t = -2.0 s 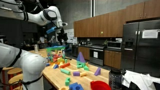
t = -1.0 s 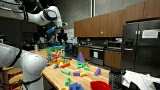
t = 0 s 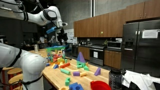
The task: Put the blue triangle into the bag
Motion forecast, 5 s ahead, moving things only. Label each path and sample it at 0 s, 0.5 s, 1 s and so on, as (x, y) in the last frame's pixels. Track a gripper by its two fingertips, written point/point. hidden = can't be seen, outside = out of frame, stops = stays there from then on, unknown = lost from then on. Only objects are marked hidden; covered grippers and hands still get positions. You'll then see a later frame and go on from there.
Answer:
gripper: (67, 45)/(62, 45) (67, 45)/(62, 45) (67, 45)/(62, 45) (66, 46)/(62, 46) (54, 42)/(51, 43) stops

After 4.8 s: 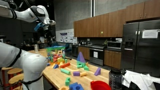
gripper: (55, 42)/(51, 43) (55, 42)/(51, 43) (49, 40)/(45, 41) (48, 43)/(44, 44) (54, 46)/(50, 48) (54, 46)/(50, 48) (56, 50)/(52, 52) (59, 55)/(55, 56) (56, 59)/(52, 58) (57, 60)/(53, 58) (58, 60)/(54, 59)

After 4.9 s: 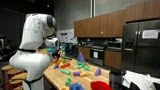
gripper: (58, 60)/(54, 59) (60, 59)/(56, 58) (60, 59)/(56, 59) (60, 62)/(56, 61) (60, 65)/(56, 64) (61, 65)/(57, 64) (63, 65)/(60, 64) (59, 64)/(56, 63) (60, 63)/(56, 62) (63, 64)/(59, 63) (63, 65)/(59, 65)

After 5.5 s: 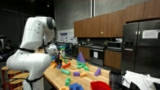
blue triangle block: (59, 67) (59, 66) (59, 65) (60, 60) (60, 55) (61, 52) (61, 49) (59, 48) (58, 48) (60, 53) (59, 55)
gripper: (62, 65)/(59, 65) (61, 65)/(59, 65) (61, 64)/(59, 64) (61, 59)/(60, 60) (62, 55)/(60, 55) (63, 50)/(61, 51) (64, 47)/(62, 47) (63, 44)/(61, 44) (59, 43)/(57, 43) (60, 45)/(57, 45) (61, 44)/(57, 45)

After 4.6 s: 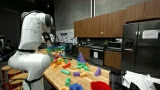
gripper: (60, 45)/(57, 45) (61, 44)/(58, 45) (64, 44)/(61, 44) (68, 48)/(65, 49) (68, 52)/(66, 54) (67, 57)/(65, 60) (68, 59)/(65, 62) (66, 62)/(63, 64) (65, 63)/(62, 64) (65, 65)/(61, 65) (63, 64)/(59, 64)

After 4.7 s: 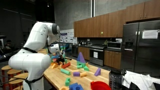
light orange block: (61, 66) (61, 66) (61, 66) (61, 66) (61, 66) (61, 66) (61, 66) (61, 66) (64, 63) (65, 58) (65, 55)
gripper: (64, 65)/(60, 65) (62, 64)/(58, 64) (63, 63)/(59, 63) (66, 63)/(62, 63) (67, 63)/(63, 64) (65, 65)/(62, 65) (64, 65)/(61, 65) (63, 65)/(62, 66) (65, 63)/(64, 63) (66, 59)/(65, 59) (66, 55)/(65, 56)

